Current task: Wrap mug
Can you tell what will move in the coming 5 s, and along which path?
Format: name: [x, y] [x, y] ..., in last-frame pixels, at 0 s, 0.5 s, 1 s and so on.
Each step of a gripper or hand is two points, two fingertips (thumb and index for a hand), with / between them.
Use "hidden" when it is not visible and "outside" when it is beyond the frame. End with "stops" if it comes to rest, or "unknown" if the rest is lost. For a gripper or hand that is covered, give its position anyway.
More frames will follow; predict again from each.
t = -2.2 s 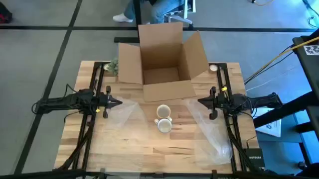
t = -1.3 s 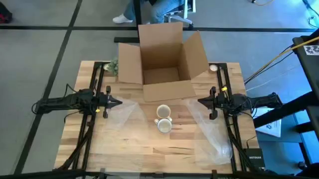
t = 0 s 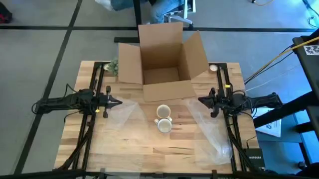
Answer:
clear bubble wrap sheet: [209, 131] [209, 131] [209, 131] [209, 131] [208, 132] [203, 135] [196, 140] [192, 142] [189, 143] [188, 142] [186, 140]
left gripper: [123, 102]/[123, 103] [123, 102]/[123, 103] [123, 102]/[123, 103] [123, 101]/[123, 102] [123, 101]/[123, 102] [123, 102]/[123, 103] [123, 103]/[123, 104] [124, 106]/[124, 107] [127, 114]/[127, 115] [137, 132]/[137, 133] [151, 144]/[150, 145]
right gripper: [198, 98]/[198, 99] [198, 97]/[197, 102] [197, 95]/[194, 109] [193, 113]/[194, 133] [191, 134]/[196, 148] [184, 144]/[188, 153] [181, 152]/[182, 153] [186, 143]/[187, 145] [190, 137]/[191, 139] [187, 138]/[188, 139] [185, 138]/[186, 139]

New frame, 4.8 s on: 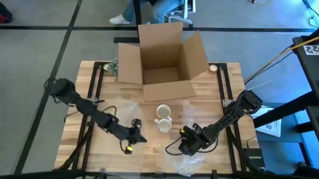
clear bubble wrap sheet: [186, 140] [186, 140] [185, 141] [185, 141] [185, 141] [185, 141] [183, 142] [183, 143] [192, 147] [184, 149] [182, 148]
left gripper: [147, 141]/[147, 142] [156, 150]/[155, 151] [157, 151]/[155, 153] [158, 151]/[155, 155] [162, 148]/[160, 154] [161, 149]/[158, 155] [162, 152]/[161, 153] [159, 152]/[159, 153] [154, 150]/[154, 151] [145, 153]/[144, 154] [145, 148]/[144, 149]
right gripper: [185, 138]/[186, 139] [185, 138]/[186, 139] [184, 138]/[185, 140] [184, 138]/[185, 140] [184, 138]/[185, 140] [184, 138]/[185, 140] [183, 139]/[184, 140] [183, 132]/[184, 133] [197, 132]/[198, 134] [200, 138]/[201, 139] [195, 143]/[196, 144]

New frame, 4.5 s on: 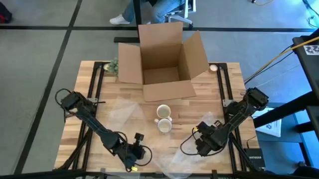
left gripper: [145, 153]/[144, 154] [145, 148]/[144, 149] [145, 144]/[144, 145] [148, 144]/[146, 146] [151, 148]/[149, 151] [143, 148]/[142, 149] [144, 145]/[144, 146] [150, 141]/[150, 142] [153, 137]/[152, 138] [153, 135]/[153, 136] [154, 134]/[153, 135]
right gripper: [200, 138]/[201, 139] [195, 143]/[196, 144] [190, 148]/[191, 150] [188, 150]/[189, 151] [188, 149]/[189, 150] [191, 149]/[193, 152] [191, 150]/[195, 158] [187, 149]/[193, 161] [186, 149]/[191, 162] [179, 152]/[184, 164] [168, 156]/[174, 167]

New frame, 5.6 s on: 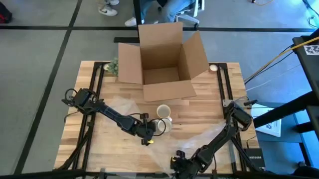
left gripper: [154, 132]/[154, 133] [152, 134]/[152, 135] [152, 134]/[152, 135] [152, 134]/[152, 135] [150, 134]/[150, 135] [151, 134]/[150, 135] [148, 132]/[147, 133] [146, 128]/[145, 129] [145, 126]/[144, 127] [144, 126]/[143, 127] [143, 125]/[141, 130]
right gripper: [173, 164]/[175, 167] [181, 154]/[182, 156] [183, 156]/[184, 158] [185, 158]/[186, 160] [185, 159]/[186, 160] [185, 159]/[186, 160] [187, 156]/[188, 157] [186, 160]/[187, 161] [188, 164]/[189, 166] [191, 164]/[192, 166] [188, 156]/[191, 162]
human hand: outside outside outside outside outside [218, 17]/[220, 21] [179, 18]/[184, 29] [109, 34]/[111, 41] [59, 55]/[61, 59] [47, 73]/[53, 75] outside

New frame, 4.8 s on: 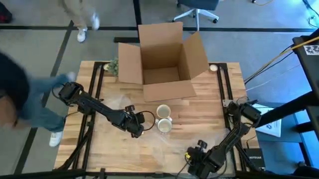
white mug: [164, 126] [164, 126] [164, 126] [164, 126] [164, 126] [165, 125] [168, 126] [175, 138] [178, 143] stops
left gripper: [143, 126]/[142, 128] [142, 124]/[141, 131] [139, 121]/[137, 131] [131, 122]/[128, 132] [129, 124]/[126, 135] [128, 126]/[124, 137] [128, 127]/[124, 137] [128, 127]/[124, 138] [128, 127]/[125, 138] [128, 127]/[125, 138] [135, 134]/[132, 144]
right gripper: [189, 159]/[190, 162] [187, 151]/[192, 161] [187, 142]/[192, 155] [173, 120]/[176, 132] [169, 121]/[172, 130] [167, 122]/[169, 127] [171, 125]/[172, 127] [179, 136]/[180, 138] [182, 141]/[183, 143] [181, 139]/[184, 146] [186, 141]/[184, 150]

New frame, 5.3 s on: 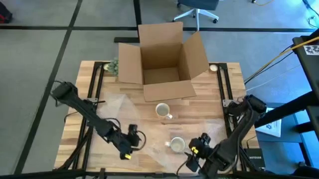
clear bubble wrap sheet: [187, 148] [187, 148] [188, 148] [190, 148] [193, 148] stops
left gripper: [142, 140]/[138, 150] [145, 143]/[142, 152] [146, 150]/[145, 152] [155, 150]/[155, 151] [165, 146]/[164, 147] [170, 144]/[169, 145] [171, 145]/[170, 146] [171, 146]/[170, 147] [170, 145]/[169, 148] [166, 143]/[163, 149] [160, 141]/[157, 149]
right gripper: [191, 145]/[185, 153] [189, 149]/[184, 157] [194, 151]/[187, 160] [193, 150]/[187, 160] [187, 148]/[182, 157] [182, 146]/[177, 156] [184, 143]/[179, 154] [180, 140]/[178, 152] [170, 143]/[171, 151] [169, 146]/[170, 149] [169, 148]/[170, 150]

